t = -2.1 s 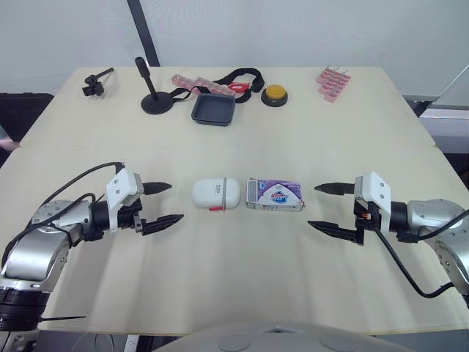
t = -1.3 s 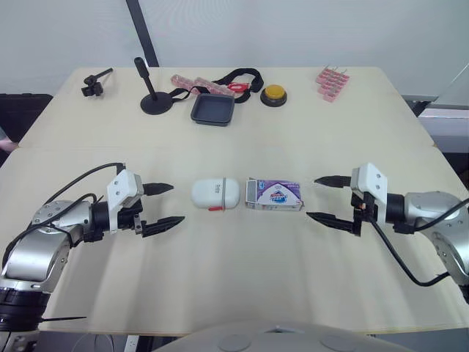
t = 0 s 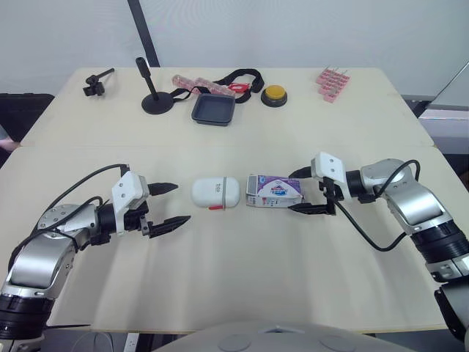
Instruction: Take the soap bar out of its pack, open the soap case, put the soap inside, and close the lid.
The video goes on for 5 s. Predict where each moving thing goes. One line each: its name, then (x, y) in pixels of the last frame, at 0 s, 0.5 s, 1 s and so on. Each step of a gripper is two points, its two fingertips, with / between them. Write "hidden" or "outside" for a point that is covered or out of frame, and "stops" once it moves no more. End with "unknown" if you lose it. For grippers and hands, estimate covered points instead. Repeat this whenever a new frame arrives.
purple and white soap carton: (274, 191) (274, 194) (274, 194) (274, 194) (273, 194) (276, 198) (296, 203) (306, 203) (313, 200) (327, 202) (351, 210)
left gripper: (178, 186)/(191, 216) (179, 188)/(191, 218) (179, 188)/(192, 218) (180, 188)/(193, 219) (180, 188)/(193, 218) (180, 188)/(193, 218) (187, 190)/(198, 222) (191, 190)/(201, 222) (193, 189)/(203, 221) stops
right gripper: (288, 177)/(287, 208) (289, 179)/(289, 210) (289, 181)/(287, 212) (289, 183)/(285, 214) (290, 185)/(286, 212) (294, 190)/(290, 214) (316, 196)/(313, 217) (326, 196)/(323, 218) (334, 193)/(330, 215) (349, 195)/(345, 217) (374, 202)/(371, 225)

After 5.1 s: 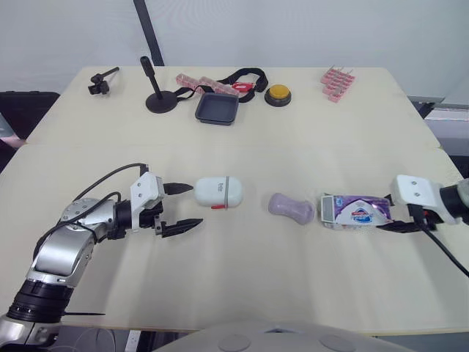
purple and white soap carton: (356, 211) (361, 208) (367, 166) (387, 166) (394, 176) (391, 177) stops
left gripper: (194, 188)/(203, 219) (194, 188)/(203, 219) (195, 184)/(205, 216) (197, 183)/(208, 214) (198, 182)/(208, 214) (198, 179)/(208, 210) (191, 177)/(201, 208) (192, 171)/(198, 204) (200, 173)/(204, 205) (208, 176)/(210, 207) (210, 177)/(211, 208)
right gripper: (379, 203)/(376, 227) (383, 200)/(380, 224) (385, 172)/(376, 188) (395, 170)/(383, 183) (409, 156)/(391, 174) (386, 140)/(366, 170) (301, 176)/(298, 217) (287, 174)/(283, 212) (286, 172)/(281, 210) (286, 173)/(281, 210) (288, 171)/(282, 205)

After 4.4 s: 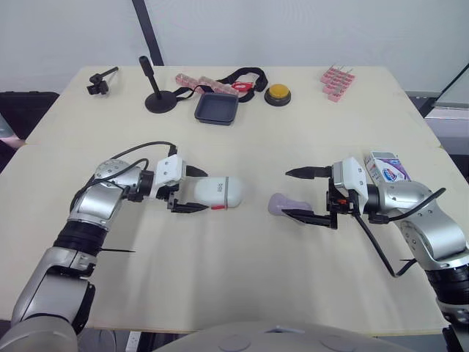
white soap case body: (213, 192) (213, 193) (213, 193) (213, 202) (212, 213) (215, 217) (219, 219) (222, 219) (216, 209) (215, 206) (215, 204)
white soap case lid: (235, 192) (236, 192) (237, 193) (238, 201) (239, 211) (243, 214) (248, 217) (256, 215) (278, 197) (344, 187) (379, 213)
left gripper: (208, 175)/(210, 207) (210, 177)/(211, 208) (211, 179)/(212, 209) (212, 187)/(212, 219) (212, 196)/(212, 232) (215, 200)/(215, 236) (219, 202)/(219, 237) (221, 201)/(221, 237) (214, 193)/(215, 227) (213, 190)/(213, 224) (213, 187)/(214, 221)
right gripper: (285, 173)/(281, 210) (288, 171)/(282, 206) (290, 170)/(283, 201) (272, 188)/(269, 206) (248, 211)/(251, 213) (243, 214)/(247, 215) (242, 212)/(246, 217) (246, 207)/(250, 214) (267, 187)/(270, 195) (331, 180)/(333, 188) (363, 205)/(367, 210)

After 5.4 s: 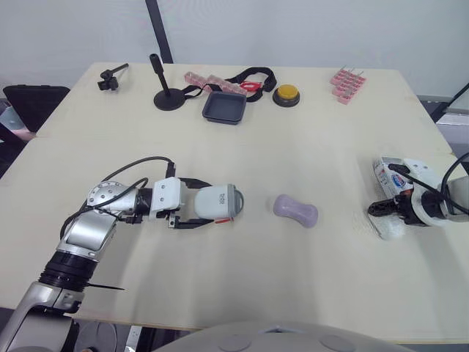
white soap case body: (216, 202) (220, 205) (217, 202) (209, 201) (210, 193) (221, 199) (218, 198) (204, 198) (192, 198) (180, 198) (174, 201)
gray ribbed soap tray: (222, 203) (225, 205) (223, 203) (214, 202) (216, 194) (226, 201) (234, 202) (230, 204) (231, 206) stops
left gripper: (214, 186)/(215, 220) (217, 188)/(218, 222) (215, 186)/(216, 219) (206, 185)/(207, 219) (207, 177)/(207, 211) (218, 183)/(215, 216) (217, 182)/(213, 214) (203, 181)/(198, 213) (191, 182)/(186, 214) (180, 181)/(175, 213) (174, 179)/(170, 213)
right gripper: (367, 211)/(372, 216) (368, 208)/(372, 211) (324, 172)/(315, 207) (295, 169)/(287, 208) (284, 176)/(280, 216) (278, 175)/(275, 216) (274, 181)/(272, 224) (276, 188)/(276, 231) (282, 188)/(282, 228) stops

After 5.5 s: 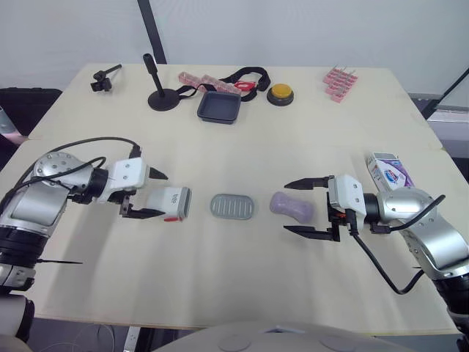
purple soap bar: (292, 208) (292, 208) (292, 208) (292, 208) (292, 208) (293, 208) (295, 208) (285, 203) (263, 200) (234, 207) (232, 206)
left gripper: (169, 178)/(166, 213) (190, 175)/(190, 212) (201, 178)/(203, 216) (200, 182)/(201, 220) (203, 185)/(203, 224) (204, 186)/(204, 225) (203, 186)/(204, 225) (201, 185)/(202, 224) (196, 185)/(198, 224) (191, 188)/(191, 226) (186, 184)/(188, 222)
right gripper: (284, 186)/(283, 227) (290, 188)/(290, 226) (296, 189)/(295, 225) (294, 190)/(292, 224) (293, 191)/(287, 219) (294, 193)/(287, 218) (298, 196)/(292, 217) (287, 193)/(283, 214) (265, 189)/(261, 211) (236, 196)/(233, 216) (234, 193)/(230, 218)

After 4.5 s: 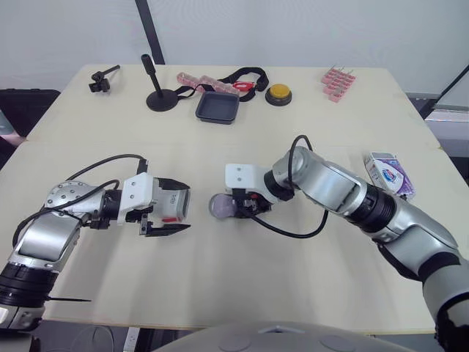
left gripper: (191, 188)/(191, 226) (186, 184)/(188, 222) (183, 182)/(185, 218) (187, 181)/(189, 218) (184, 181)/(187, 217) (175, 182)/(176, 217) (164, 184)/(163, 219) (159, 188)/(160, 222) (163, 188)/(165, 222) (171, 188)/(171, 219) (171, 188)/(171, 219)
right gripper: (236, 196)/(233, 216) (234, 193)/(230, 218) (235, 189)/(231, 218) (249, 182)/(247, 217) (266, 178)/(262, 216) (271, 182)/(267, 221) (268, 188)/(266, 229) (266, 190)/(264, 231) (268, 192)/(266, 234) stops

